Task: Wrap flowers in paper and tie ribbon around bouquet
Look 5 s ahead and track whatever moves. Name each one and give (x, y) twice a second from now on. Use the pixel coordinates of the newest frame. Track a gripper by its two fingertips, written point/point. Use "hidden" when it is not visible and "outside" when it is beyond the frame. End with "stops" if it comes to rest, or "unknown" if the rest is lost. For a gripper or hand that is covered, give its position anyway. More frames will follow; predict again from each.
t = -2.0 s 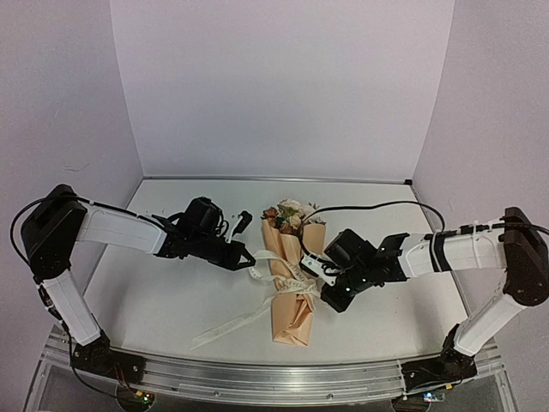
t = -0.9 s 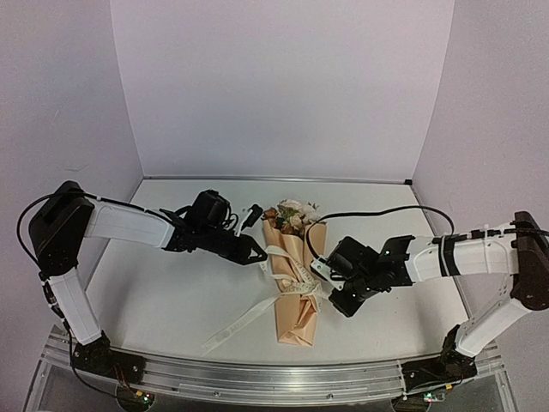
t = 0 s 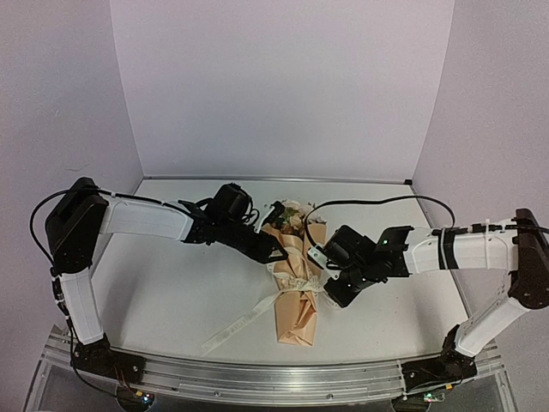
left gripper: (287, 254)/(286, 258) (284, 262)/(279, 268) (281, 271)/(272, 277) (277, 278)/(266, 285) (268, 272)/(261, 278) (259, 266)/(255, 271) (249, 260)/(248, 265) (239, 256)/(238, 259) (237, 256)/(236, 259) (246, 260)/(245, 264) (250, 260)/(249, 265)
right gripper: (323, 286)/(325, 290) (323, 286)/(325, 290) (323, 286)/(325, 290) (323, 286)/(324, 290) (326, 290)/(328, 294) (329, 293)/(331, 298) (332, 297)/(333, 301) (334, 298)/(335, 302) (335, 298)/(337, 302) (327, 285)/(334, 295) (314, 274)/(321, 283)

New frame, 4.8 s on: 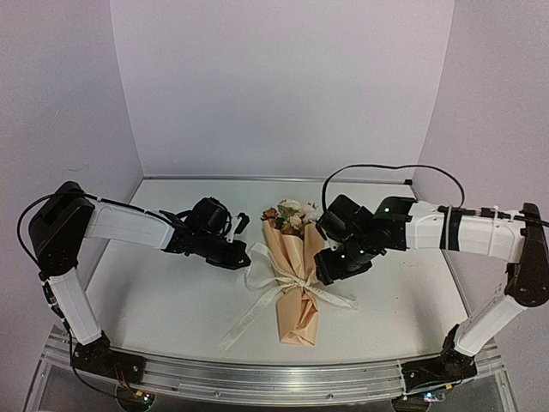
flower bouquet in peach paper: (296, 269) (296, 269) (296, 269) (299, 269) (301, 269) (303, 270) (305, 270) (308, 270) stops
cream printed ribbon: (282, 291) (282, 291) (282, 291) (285, 292) (287, 293) (290, 295) (293, 297) (297, 298) (298, 298) (300, 302) (302, 303)
left gripper: (250, 261)/(249, 265) (250, 259)/(249, 263) (250, 261)/(248, 265) (252, 260)/(250, 264) (262, 254)/(265, 262) (280, 256)/(286, 268) (291, 272)/(295, 279) (297, 279)/(300, 284) (303, 283)/(306, 288) (310, 293)/(312, 298) (312, 296)/(312, 301)
right gripper: (317, 274)/(325, 285) (310, 274)/(315, 281) (303, 279)/(307, 282) (303, 276)/(307, 280) (307, 281)/(311, 285) (316, 287)/(319, 290) (325, 286)/(327, 289) (333, 291)/(335, 294) (335, 290)/(338, 294) (337, 294)/(340, 297) (344, 295)/(348, 300)

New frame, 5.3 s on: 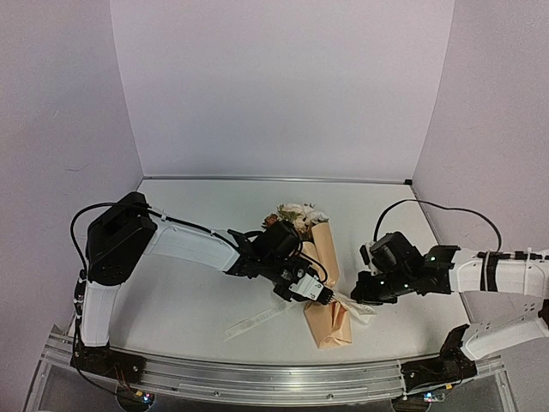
left gripper: (312, 296)/(311, 301) (312, 297)/(310, 303) (309, 300)/(306, 306) (305, 303)/(302, 309) (299, 288)/(297, 293) (281, 277)/(279, 282) (286, 292)/(284, 296) (285, 297)/(283, 301) (281, 291)/(279, 294) (277, 289)/(275, 293) (272, 286)/(269, 290)
right gripper: (350, 295)/(354, 300) (368, 291)/(372, 299) (375, 288)/(379, 295) (382, 286)/(385, 292) (380, 292)/(385, 298) (385, 302)/(390, 309) (382, 298)/(387, 304) (375, 295)/(381, 300) (369, 300)/(375, 303) (367, 305)/(371, 308) (361, 301)/(364, 304)

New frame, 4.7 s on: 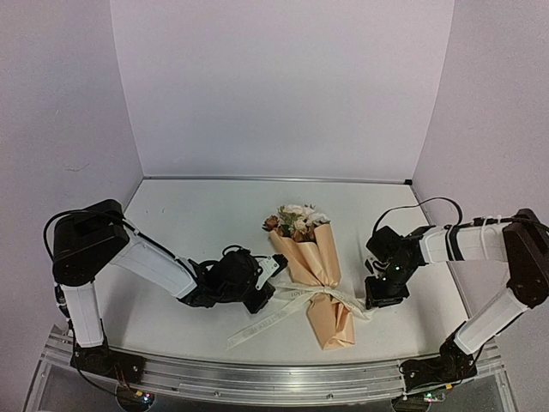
flower bouquet in peach paper: (313, 272) (310, 272) (306, 270) (302, 269) (298, 268) stops
cream printed ribbon: (304, 306) (298, 305) (297, 301) (296, 297) (294, 293) (292, 291) stops
left gripper: (275, 288)/(273, 292) (270, 285)/(268, 288) (262, 281)/(260, 284) (254, 276)/(252, 280) (246, 273)/(244, 277) (238, 271)/(237, 275) (233, 269)/(232, 274) (230, 267)/(229, 271) (236, 264)/(235, 268) (247, 261)/(246, 265) (258, 258)/(256, 262)
right gripper: (366, 306)/(370, 309) (359, 299)/(361, 302) (361, 297)/(363, 300) (363, 295)/(365, 299) (364, 295)/(366, 298) (362, 296)/(364, 300) (361, 297)/(363, 300) (360, 297)/(362, 300) (356, 297)/(359, 300) (349, 297)/(355, 300) (342, 296)/(350, 300)

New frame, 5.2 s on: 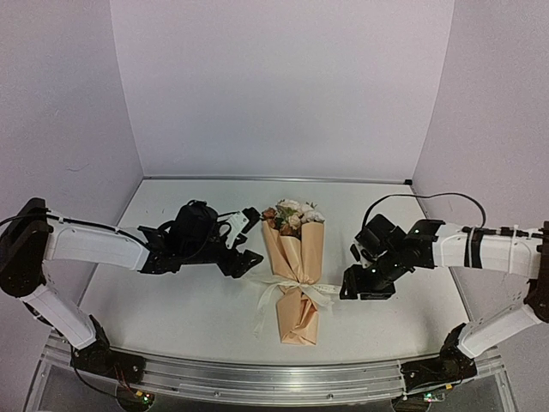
cream printed ribbon: (290, 292) (290, 293) (291, 294) (293, 295) (293, 295) (294, 296) (289, 299) (283, 296) (276, 293) stops
left gripper: (262, 257)/(261, 261) (279, 275)/(282, 281) (286, 288)/(284, 294) (287, 292)/(283, 298) (288, 296)/(285, 301) (290, 298)/(287, 304) (279, 302)/(275, 308) (290, 275)/(286, 281) (302, 246)/(299, 252) (304, 237)/(301, 242) (295, 251)/(291, 256)
right gripper: (340, 296)/(348, 300) (323, 300)/(334, 305) (327, 301)/(332, 305) (330, 303)/(334, 306) (332, 306)/(335, 309) (337, 305)/(339, 309) (340, 311)/(343, 315) (326, 309)/(332, 314) (311, 306)/(321, 312) (303, 306)/(314, 312) (305, 309)/(312, 314)

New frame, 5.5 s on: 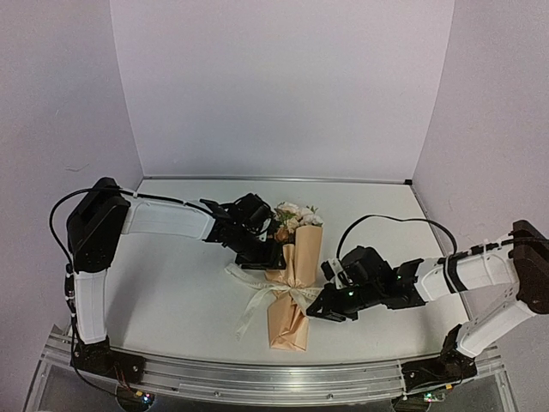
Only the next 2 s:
cream printed ribbon: (273, 292) (279, 293) (285, 294) (289, 295) (290, 294)
left gripper: (286, 264)/(282, 269) (282, 264)/(278, 270) (278, 265)/(274, 271) (267, 252)/(263, 259) (240, 208)/(235, 220)
right gripper: (306, 312)/(310, 315) (317, 316)/(321, 320) (329, 321)/(332, 324) (340, 314)/(345, 319) (356, 285)/(365, 295)

